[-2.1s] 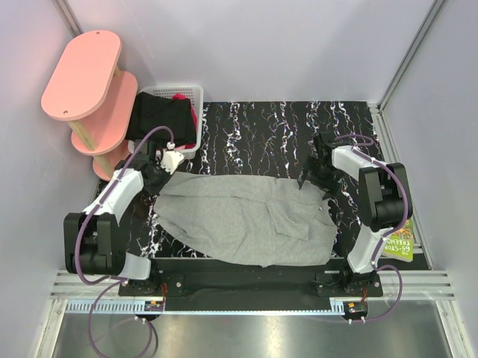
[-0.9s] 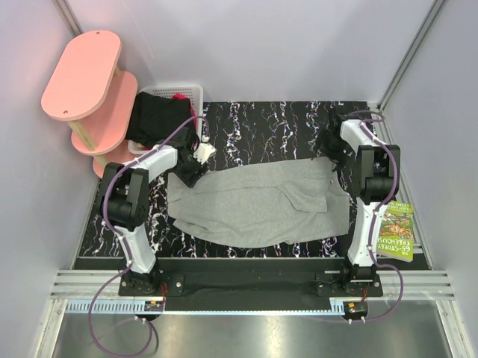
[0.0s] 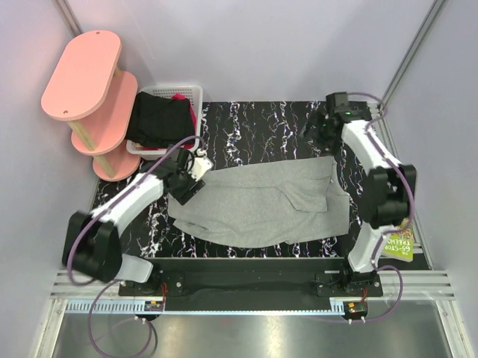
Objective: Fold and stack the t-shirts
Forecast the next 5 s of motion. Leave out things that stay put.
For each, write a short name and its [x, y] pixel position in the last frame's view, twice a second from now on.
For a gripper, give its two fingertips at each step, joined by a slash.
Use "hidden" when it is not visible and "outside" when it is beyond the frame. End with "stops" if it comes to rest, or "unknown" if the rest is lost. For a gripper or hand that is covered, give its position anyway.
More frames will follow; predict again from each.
grey t-shirt: [263, 204] [263, 204] [263, 204] [263, 198] [263, 195] [263, 195] [261, 194] [260, 193] stops
robot's left gripper: [176, 186]/[187, 198] [184, 193]/[194, 205] [185, 210]/[192, 223] [182, 221]/[188, 233] [179, 220]/[185, 231] [181, 226]/[186, 232] [180, 224]/[180, 224] [167, 218]/[167, 218] [172, 221]/[176, 226] [175, 220]/[180, 225] [175, 220]/[175, 220]
robot's right gripper: [300, 141]/[320, 153] [277, 169]/[298, 176] [267, 168]/[288, 175] [266, 159]/[286, 167] [267, 158]/[287, 165] [289, 162]/[312, 170] [302, 212]/[326, 222] [303, 225]/[327, 237] [302, 226]/[327, 235] [302, 224]/[326, 234] [305, 226]/[330, 236]

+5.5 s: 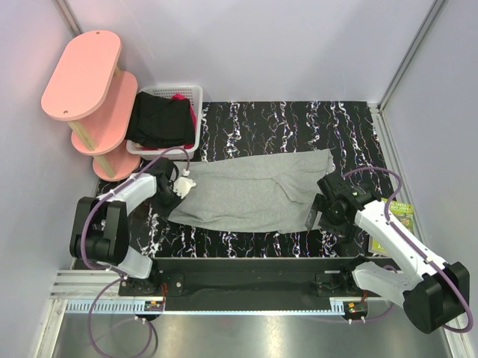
robot's left gripper: [166, 219]/[166, 219] [158, 218]/[158, 218] [164, 218]/[170, 223] [167, 215]/[173, 220] [166, 215]/[173, 220] [169, 217]/[169, 217] [163, 218]/[163, 218] [157, 219]/[157, 219] stops
robot's right gripper: [310, 230]/[336, 240] [305, 235]/[331, 245] [300, 224]/[324, 235] [302, 215]/[327, 226] [304, 217]/[329, 228] [305, 217]/[330, 229] [297, 230]/[321, 241] [311, 226]/[335, 237] [317, 229]/[337, 238] [311, 222]/[331, 230] [314, 222]/[316, 223]

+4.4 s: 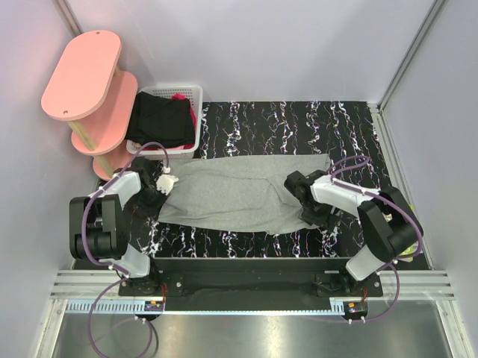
grey t-shirt: [247, 193] [247, 194] [246, 194] [246, 194] [246, 194] [247, 201] [250, 210] [255, 208] [256, 204] stops
robot's left gripper: [156, 220]/[156, 220] [156, 221]/[156, 221] [156, 223]/[156, 223] [155, 222]/[155, 222] [155, 223]/[155, 223] [154, 223]/[154, 223] [150, 225]/[150, 225] [157, 196]/[157, 196] [169, 177]/[169, 177] [153, 170]/[167, 182] [179, 191]/[189, 205]
robot's right gripper: [312, 223]/[331, 231] [313, 222]/[318, 224] [314, 222]/[314, 222] [306, 222]/[322, 229] [311, 226]/[312, 227] [313, 232]/[313, 232] [317, 247]/[317, 247] [315, 237]/[315, 237] [314, 226]/[314, 226] [314, 212]/[315, 212] [306, 186]/[320, 190]

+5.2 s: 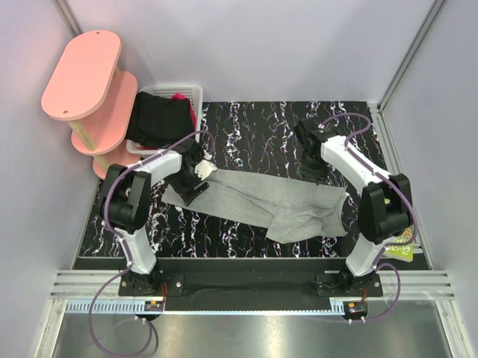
grey t-shirt: [257, 202] [252, 204] [247, 206] [243, 201] stops
robot's left gripper: [177, 192]/[188, 204] [170, 194]/[181, 206] [162, 209]/[173, 220] [160, 214]/[171, 226] [171, 184]/[182, 194] [172, 196]/[183, 206] stops
robot's right gripper: [305, 179]/[317, 184] [299, 208]/[313, 213] [297, 218]/[310, 221] [293, 207]/[305, 209] [290, 193]/[304, 195] [266, 227]/[279, 220] [269, 233]/[277, 223] [272, 235]/[280, 226] [279, 231]/[280, 230] [276, 234]/[286, 225] [276, 240]/[286, 231]

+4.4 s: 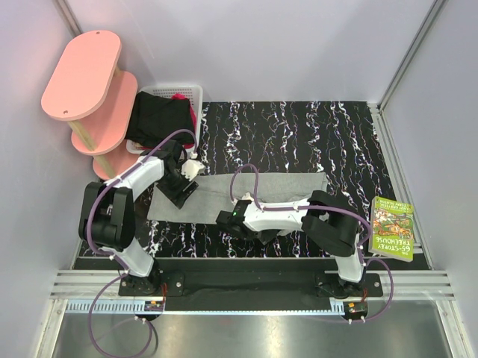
robot's left gripper: [170, 197]/[181, 207] [170, 196]/[181, 207] [170, 197]/[180, 207] [169, 197]/[180, 208] [169, 198]/[180, 208] [169, 197]/[180, 208] [169, 197]/[180, 208] [169, 198]/[180, 208] [168, 203]/[179, 213] [162, 203]/[174, 212] [162, 202]/[173, 212]
robot's right gripper: [277, 233]/[286, 225] [276, 239]/[286, 230] [281, 236]/[290, 228] [285, 228]/[286, 227] [280, 212]/[280, 212] [288, 182]/[288, 182] [280, 178]/[280, 178] [278, 188]/[296, 180] [285, 190]/[301, 189] [282, 191]/[296, 189] [285, 189]/[285, 189]

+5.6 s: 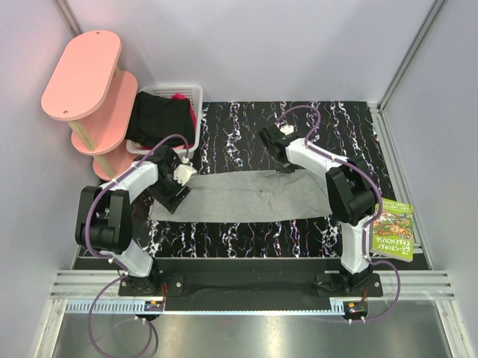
robot's right gripper: [290, 172]/[290, 172] [293, 158]/[293, 158] [295, 157]/[295, 157] [302, 165]/[302, 165] [302, 190]/[302, 190] [286, 182]/[301, 182] [266, 184]/[275, 182] [264, 176]/[270, 175] [264, 181]/[270, 180] [267, 181]/[269, 180] [271, 178]/[271, 178]

